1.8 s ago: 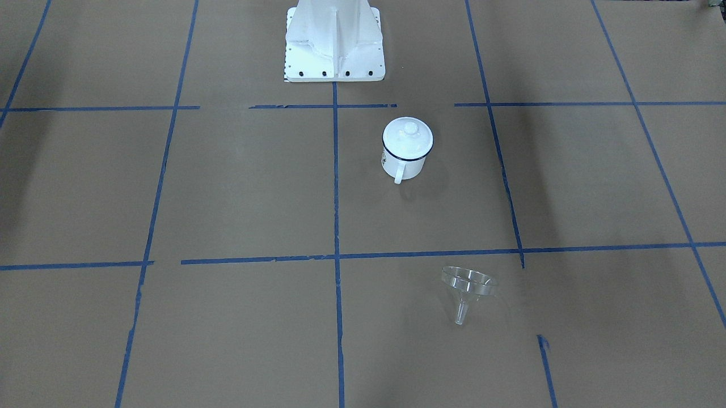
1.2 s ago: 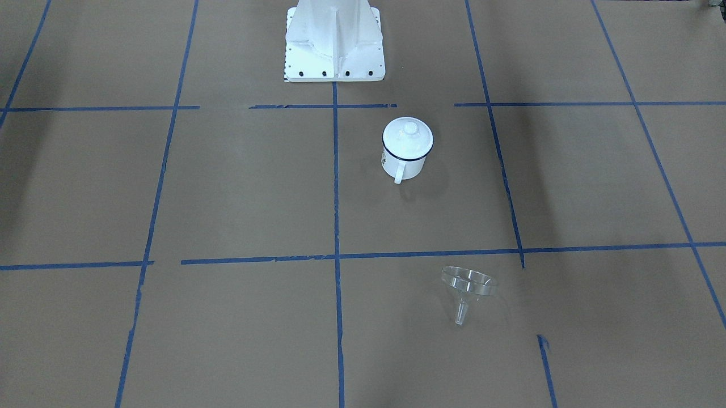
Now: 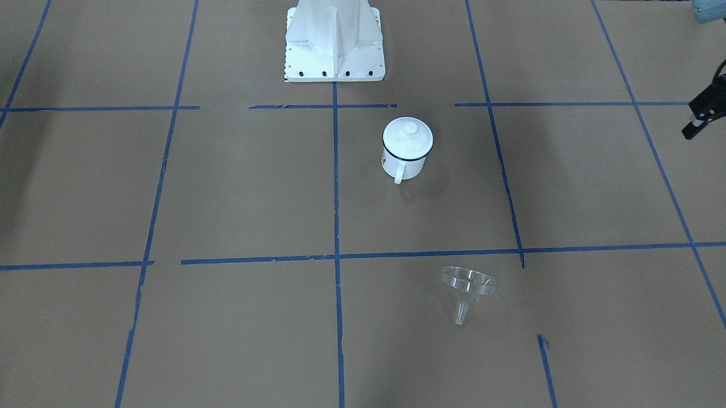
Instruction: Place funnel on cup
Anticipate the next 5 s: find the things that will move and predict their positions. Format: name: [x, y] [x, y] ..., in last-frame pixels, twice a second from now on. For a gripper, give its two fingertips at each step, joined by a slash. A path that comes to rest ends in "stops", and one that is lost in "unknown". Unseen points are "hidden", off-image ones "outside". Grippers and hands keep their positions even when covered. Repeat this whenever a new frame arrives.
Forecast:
white round lid with knob: [407, 136] [407, 136] [407, 136] [407, 136] [407, 136] [407, 136] [407, 136] [407, 136] [407, 136] [420, 139] [444, 144]
robot's left gripper: outside/[688, 137] [632, 150]/[585, 142] [538, 145]/[492, 140] [466, 123]/[421, 121] [425, 109]/[384, 111] [423, 115]/[383, 118] [424, 119]/[388, 122] [426, 126]/[395, 128] [425, 129]/[398, 131] [418, 130]/[402, 131] [436, 131]/[420, 133]

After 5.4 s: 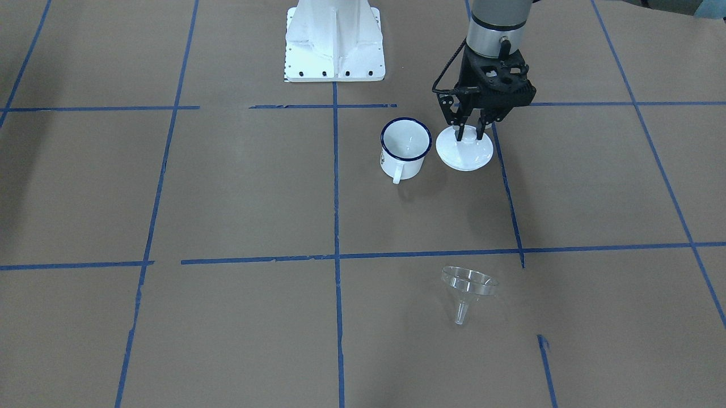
white round lid with knob: [464, 148] [471, 167] [478, 185] [482, 196] [480, 195] [479, 194] [479, 194] [479, 194] hidden hidden hidden
clear plastic funnel: [466, 289] [466, 289] [466, 289] [466, 289] [466, 289] [466, 289] [466, 289] [466, 289] [462, 275] [459, 252] [458, 196]
robot's left gripper: [476, 138]/[459, 139] [498, 168]/[483, 168] [502, 187]/[486, 187] [508, 183]/[472, 184] [487, 198]/[454, 211] [473, 250]/[455, 271] [470, 271]/[457, 295] [466, 276]/[454, 297] [455, 285]/[453, 288] [452, 259]/[452, 260] [464, 191]/[463, 192]

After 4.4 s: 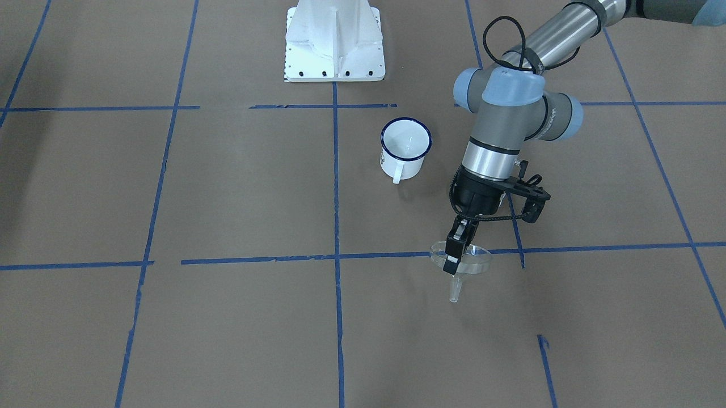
clear plastic funnel: [459, 264] [458, 208] [457, 153] [446, 134] [428, 134] [411, 135] stops
robot's left gripper: [450, 269]/[450, 270] [463, 206]/[462, 206] [445, 152]/[443, 153] [415, 122]/[413, 122] [392, 115]/[390, 116] [384, 126]/[381, 127] [399, 132]/[374, 137] [421, 138]/[381, 144] [495, 172]/[449, 172] [656, 191]/[603, 185] outside/[718, 161]

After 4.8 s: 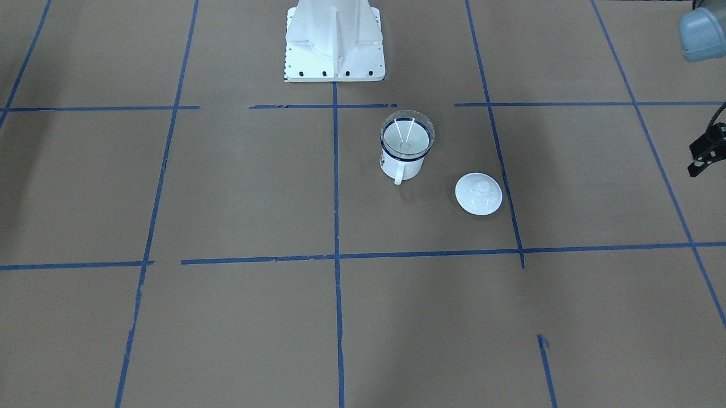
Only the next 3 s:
robot's left gripper: outside/[692, 173] outside outside stops

